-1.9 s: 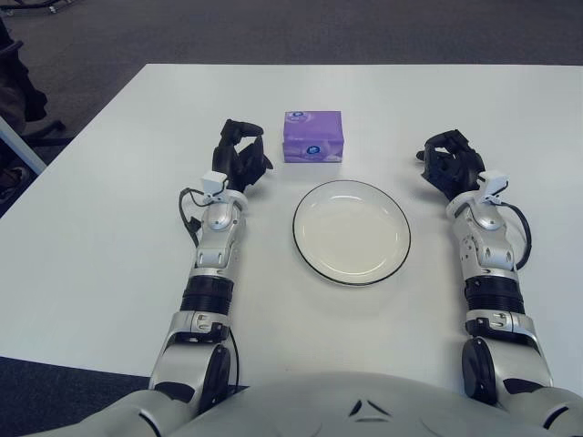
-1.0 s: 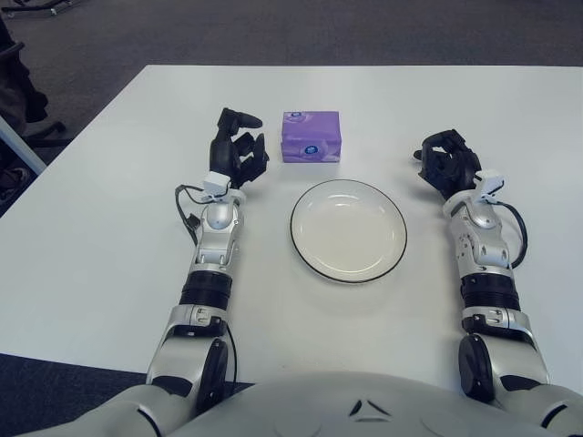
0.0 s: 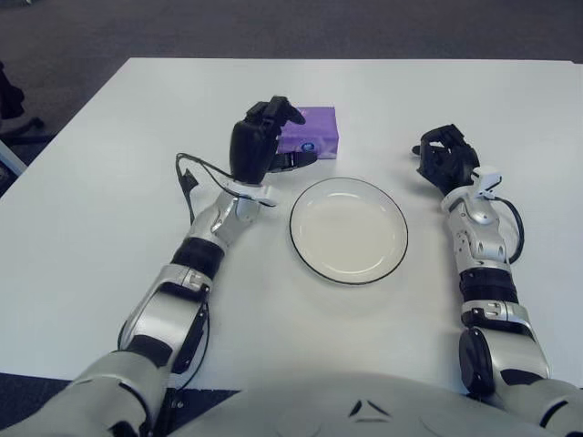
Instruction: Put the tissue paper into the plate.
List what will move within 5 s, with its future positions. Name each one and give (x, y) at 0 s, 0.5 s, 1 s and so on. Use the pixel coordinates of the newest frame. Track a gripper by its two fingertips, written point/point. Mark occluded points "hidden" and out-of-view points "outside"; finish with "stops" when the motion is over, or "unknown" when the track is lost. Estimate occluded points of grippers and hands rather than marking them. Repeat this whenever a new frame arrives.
purple tissue pack: (308, 133) (308, 133) (308, 133) (308, 133) (308, 133) (308, 133) (308, 134) (306, 138) (302, 140) (309, 121) (345, 101)
left gripper: (316, 157)/(303, 122) (321, 150)/(316, 111) (326, 143)/(329, 100) (324, 145)/(335, 90) (322, 152)/(330, 98) (323, 154)/(328, 107) (324, 153)/(328, 110) (323, 156)/(328, 116) (317, 160)/(326, 121) (319, 150)/(333, 105) (344, 143)/(370, 85)

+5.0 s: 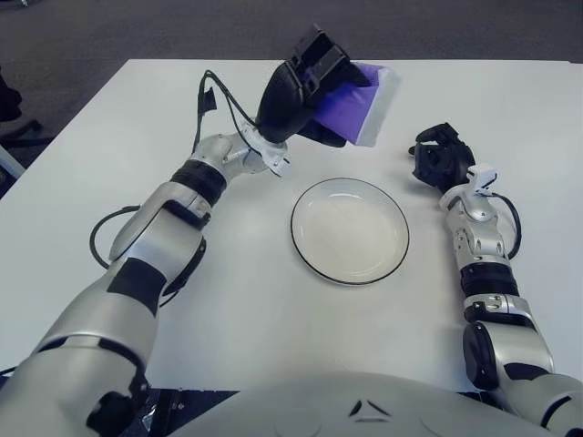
purple tissue pack: (345, 101) (361, 158) (373, 202) (358, 218) (351, 225) stops
left gripper: (344, 143)/(370, 85) (342, 197)/(379, 141) (345, 231)/(389, 181) (342, 240)/(392, 195) (335, 243)/(396, 197) (330, 243)/(398, 190) (323, 224)/(386, 157) (313, 197)/(363, 116) (295, 180)/(322, 117) (277, 162)/(281, 119) (263, 151)/(249, 122)

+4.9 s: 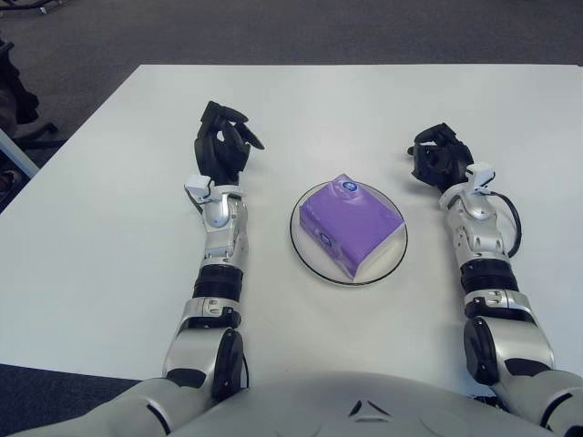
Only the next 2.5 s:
left gripper: (263, 148)/(248, 120) (263, 161)/(252, 130) (264, 168)/(255, 137) (265, 174)/(257, 144) stops
right gripper: (417, 144)/(415, 139) (425, 138)/(425, 132) (428, 136)/(428, 130) (430, 133)/(430, 128) (427, 132)/(427, 127) (424, 132)/(424, 127)

